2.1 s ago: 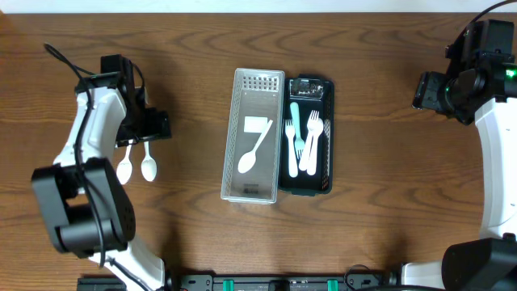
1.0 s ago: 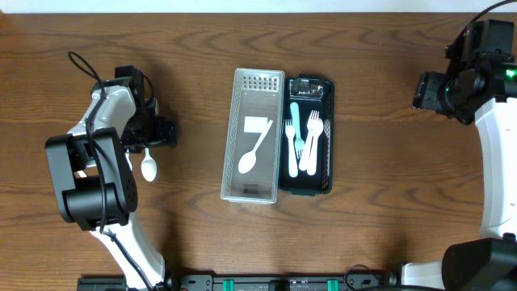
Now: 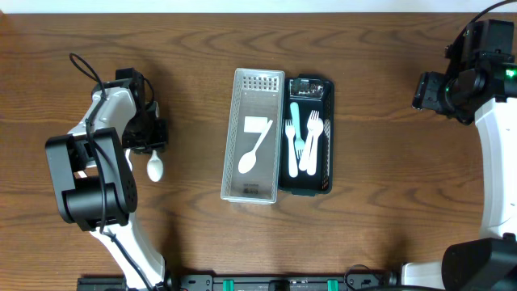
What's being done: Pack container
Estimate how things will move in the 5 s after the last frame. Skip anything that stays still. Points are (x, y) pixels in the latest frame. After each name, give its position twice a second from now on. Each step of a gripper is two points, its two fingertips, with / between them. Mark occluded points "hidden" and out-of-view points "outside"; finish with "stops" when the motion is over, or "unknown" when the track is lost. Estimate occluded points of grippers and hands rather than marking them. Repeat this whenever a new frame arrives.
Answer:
white plastic spoon: (153, 150) (159, 143) (187, 113) (250, 123) (249, 136) stops
robot's left gripper: (153, 152)/(160, 151) (156, 156)/(157, 156) (198, 105)/(199, 105) (251, 126)/(252, 126) (240, 130)/(255, 137) (100, 99)/(137, 96) (95, 143)/(125, 134) (109, 154)/(137, 146) (110, 156)/(137, 148) (121, 158)/(129, 155) (125, 157)/(126, 156)

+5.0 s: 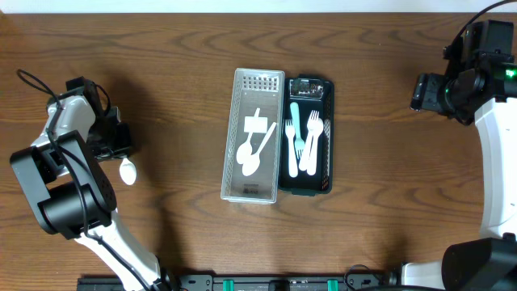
white plastic spoon: (125, 154) (172, 125) (245, 125) (259, 148) stops
white plastic spoon: hidden (97, 192) (97, 192) (97, 192) (97, 192) (97, 192) (97, 192) (97, 192) (98, 191) (101, 190) (138, 157)
robot's left gripper: (125, 157)/(126, 156) (164, 122)/(165, 122) (245, 121)/(246, 121) (237, 129)/(255, 134) (107, 128)/(148, 115) (54, 192)/(83, 160) (79, 195)/(106, 166) (85, 198)/(111, 171) (95, 191)/(102, 183) (98, 187)/(99, 186) (129, 162)/(129, 161)

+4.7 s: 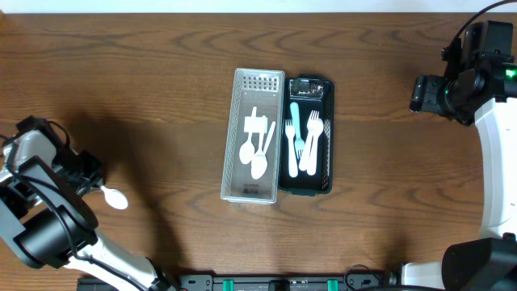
white plastic spoon: (102, 189) (169, 129) (234, 136) (250, 142) stops
robot's left gripper: (102, 185)/(103, 184) (167, 117)/(168, 117) (238, 128)/(239, 129) (244, 134)/(254, 136) (212, 90)/(251, 100) (122, 58)/(165, 53) (113, 70)/(160, 67) (137, 130)/(184, 130) (136, 145)/(183, 146) (144, 170)/(187, 174) (145, 196)/(186, 201)
robot's right gripper: (413, 99)/(451, 107) (413, 99)/(451, 106) (413, 99)/(451, 106) (412, 99)/(449, 106) (389, 67)/(435, 70) (359, 47)/(400, 47) (372, 64)/(417, 65) (385, 136)/(432, 141) (387, 175)/(434, 179) (386, 183)/(432, 187) (393, 190)/(441, 195)

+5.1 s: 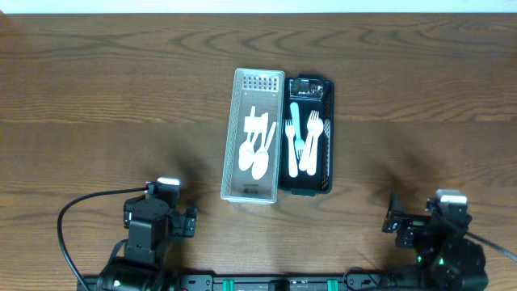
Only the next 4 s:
robot's left gripper: (145, 197)/(186, 202) (145, 198)/(186, 203) (145, 198)/(186, 203) (145, 198)/(186, 203) (130, 200)/(174, 199) (127, 161)/(174, 158) (145, 162)/(189, 166) stops
robot's right gripper: (392, 191)/(441, 196) (375, 160)/(421, 159) (370, 163)/(415, 160) stops

